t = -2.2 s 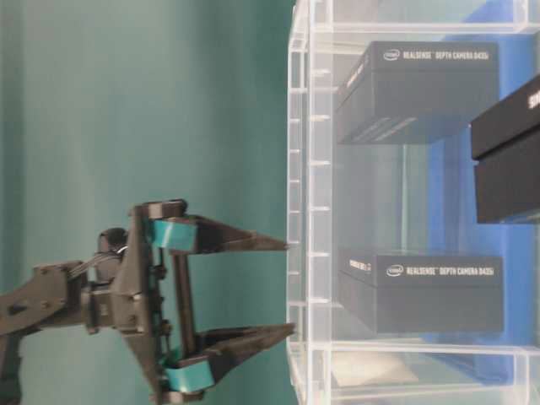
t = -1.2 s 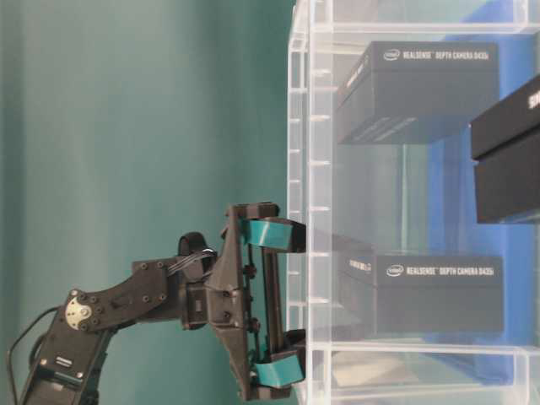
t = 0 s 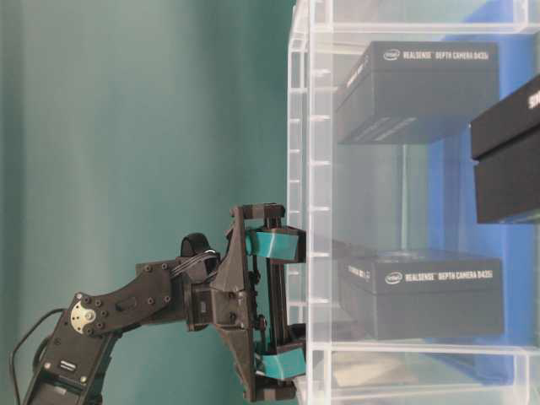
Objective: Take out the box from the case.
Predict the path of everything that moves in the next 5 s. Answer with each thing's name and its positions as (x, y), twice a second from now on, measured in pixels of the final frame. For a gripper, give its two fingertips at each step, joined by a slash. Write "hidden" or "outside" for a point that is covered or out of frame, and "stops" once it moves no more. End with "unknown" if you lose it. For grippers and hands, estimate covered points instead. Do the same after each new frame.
black RealSense camera box: (419, 292) (417, 300) (345, 285) (201, 290) (111, 301) (111, 303) (111, 305) (115, 306) (123, 334) (110, 384) (112, 403)
robot's left gripper: (377, 313)/(373, 256) (370, 328)/(368, 270) (298, 304)/(295, 246) (175, 310)/(167, 250) (90, 323)/(78, 262) (88, 326)/(77, 264) (88, 327)/(78, 265) (89, 326)/(78, 265) (106, 347)/(99, 278) outside/(57, 328) outside/(41, 355)

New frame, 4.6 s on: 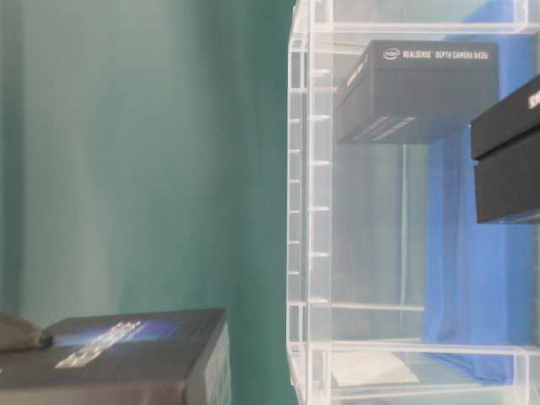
black RealSense camera box: (105, 397) (114, 403) (389, 403) (499, 403) (538, 403) stops
robot's left gripper: outside/(44, 342) outside/(60, 356) outside/(297, 368) outside/(535, 399) outside outside outside/(454, 360) outside/(190, 335) outside/(183, 379) outside outside

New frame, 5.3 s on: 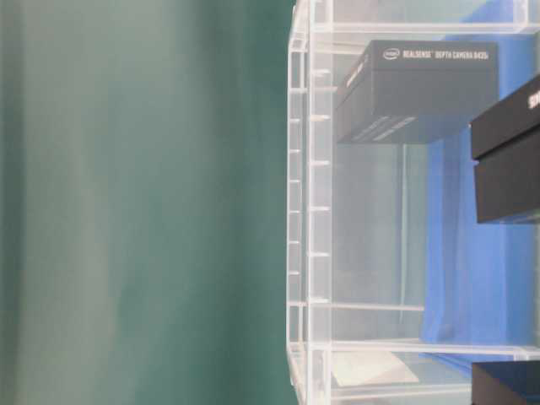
robot's right gripper: outside outside outside (265, 4)/outside (270, 141)/(281, 53) (281, 157)/(287, 67) (280, 157)/(285, 67) (281, 157)/(286, 67) (289, 157)/(295, 66) (315, 156)/(322, 65) (345, 157)/(351, 66)

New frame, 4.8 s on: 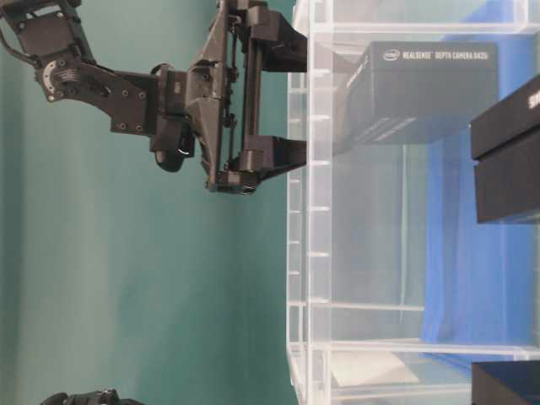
black RealSense camera box: (415, 94) (415, 94) (415, 94) (415, 94) (403, 92) (374, 89) (327, 84) (264, 78) (228, 73) (219, 68) (220, 68)
robot's right gripper: (338, 156)/(344, 66) (354, 151)/(359, 61) (363, 151)/(367, 62) (365, 139)/(368, 76) (365, 138)/(368, 75) (350, 127)/(351, 63) (280, 126)/(282, 62) (212, 121)/(213, 56) (176, 112)/(176, 46) stops

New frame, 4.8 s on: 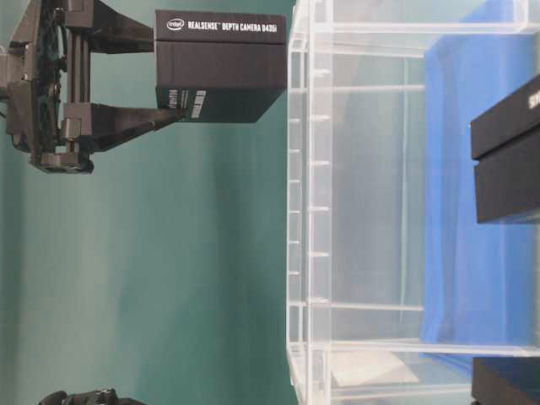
black RealSense camera box: (219, 68) (221, 68) (219, 65) (217, 62) (215, 59) (223, 36) (231, 14) (301, 0) (461, 0) (527, 0) (534, 0)
robot's right gripper: (176, 112)/(175, 46) (176, 112)/(175, 46) (176, 112)/(175, 46) (174, 114)/(174, 47) (163, 112)/(161, 34) (142, 67)/outside (122, 22)/outside (231, 26)/outside outside outside outside

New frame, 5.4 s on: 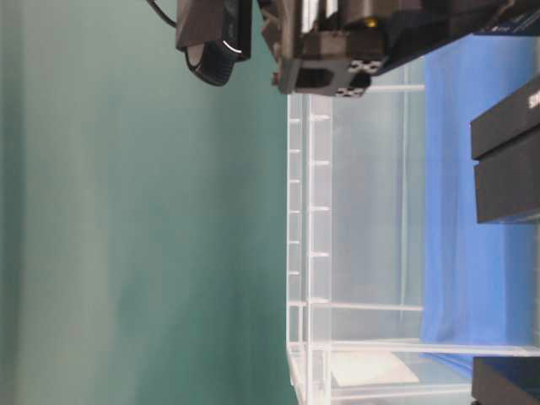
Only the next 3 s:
robot's right gripper: (538, 5)/outside (475, 29)/outside (228, 34)/outside outside outside outside outside

